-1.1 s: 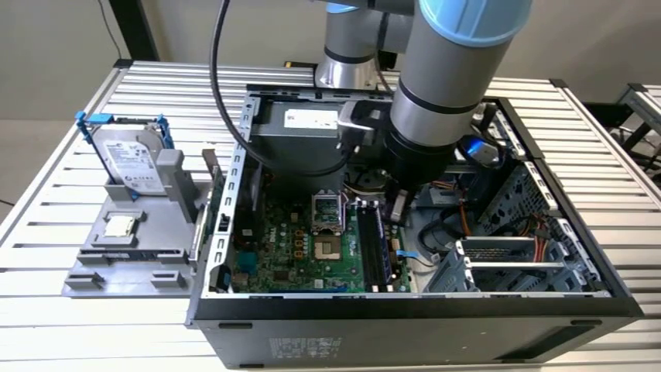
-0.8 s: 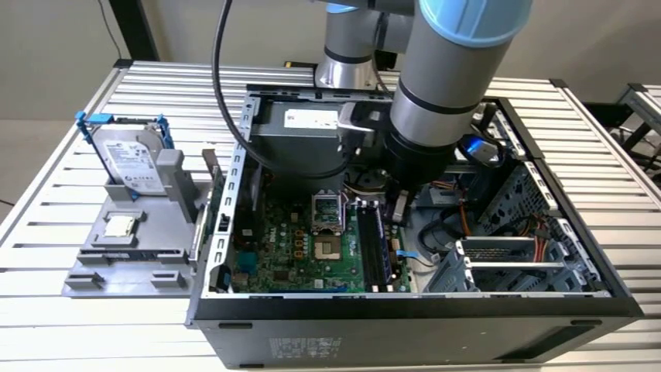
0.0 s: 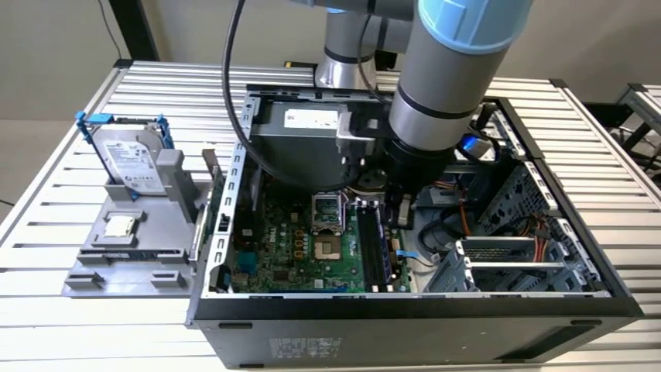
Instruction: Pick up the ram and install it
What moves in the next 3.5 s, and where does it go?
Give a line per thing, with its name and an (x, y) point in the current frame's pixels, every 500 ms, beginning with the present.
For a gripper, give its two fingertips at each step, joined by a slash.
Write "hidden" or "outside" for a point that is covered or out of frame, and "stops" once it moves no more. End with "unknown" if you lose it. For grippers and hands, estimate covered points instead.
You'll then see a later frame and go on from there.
gripper: (387, 222)/(387, 222) (385, 226)/(385, 226) (383, 229)/(383, 229) (381, 233)/(381, 233) (381, 232)/(381, 232) (384, 224)/(384, 224) (387, 215)/(387, 215) (390, 206)/(390, 206)

